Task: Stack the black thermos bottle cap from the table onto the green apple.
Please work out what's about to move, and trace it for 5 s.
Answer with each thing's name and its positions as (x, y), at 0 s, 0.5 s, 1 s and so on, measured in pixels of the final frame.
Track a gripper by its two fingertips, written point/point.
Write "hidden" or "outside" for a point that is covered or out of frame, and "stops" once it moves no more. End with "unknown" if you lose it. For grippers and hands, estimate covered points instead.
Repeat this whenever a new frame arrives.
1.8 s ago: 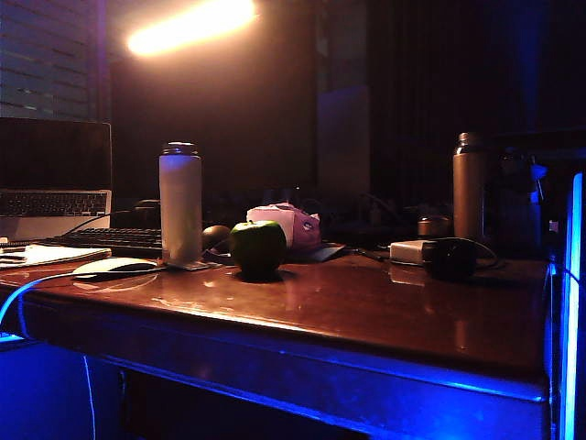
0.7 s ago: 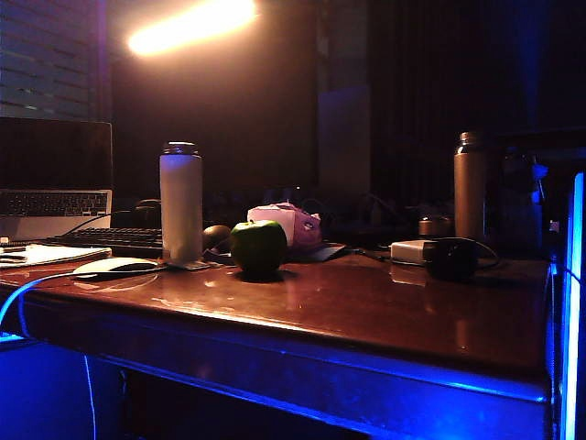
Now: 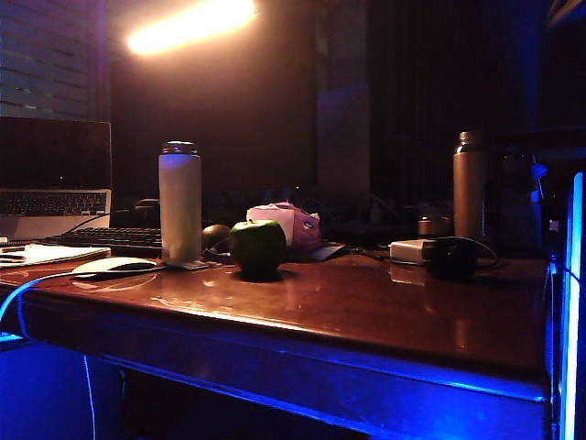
black thermos cap: (451, 258) (451, 258) (451, 258) (451, 258) (451, 258) (453, 258) (455, 258) (440, 204) (394, 128) (331, 119) (286, 155)
robot's right gripper: (560, 14)/(562, 14) (497, 133)/(498, 133) (426, 200)/(479, 205) (415, 228)/(472, 229) (417, 250)/(475, 249) (416, 264)/(474, 263) (426, 267)/(467, 266) (421, 251)/(462, 251) (364, 122)/(398, 127) (309, 125)/(340, 131) (258, 153)/(288, 158)

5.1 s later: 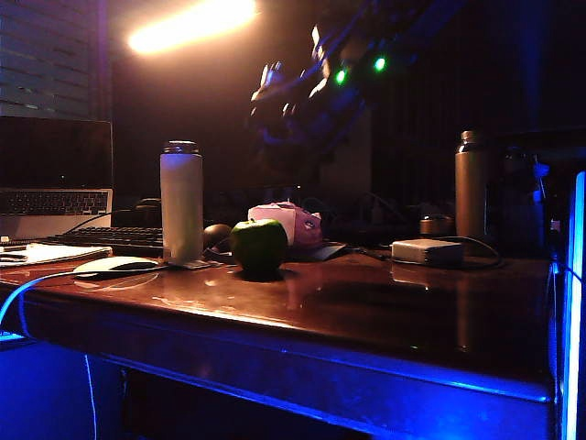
black thermos cap: (281, 159) (260, 189) (258, 198) (255, 203) stops
robot's right gripper: (255, 157)/(285, 162) (231, 189)/(262, 193) (230, 205)/(261, 207) (229, 205)/(260, 207) (225, 205)/(256, 208) (225, 209)/(259, 211) (220, 209)/(264, 211) (220, 182)/(263, 185) (254, 72)/(271, 75) outside outside

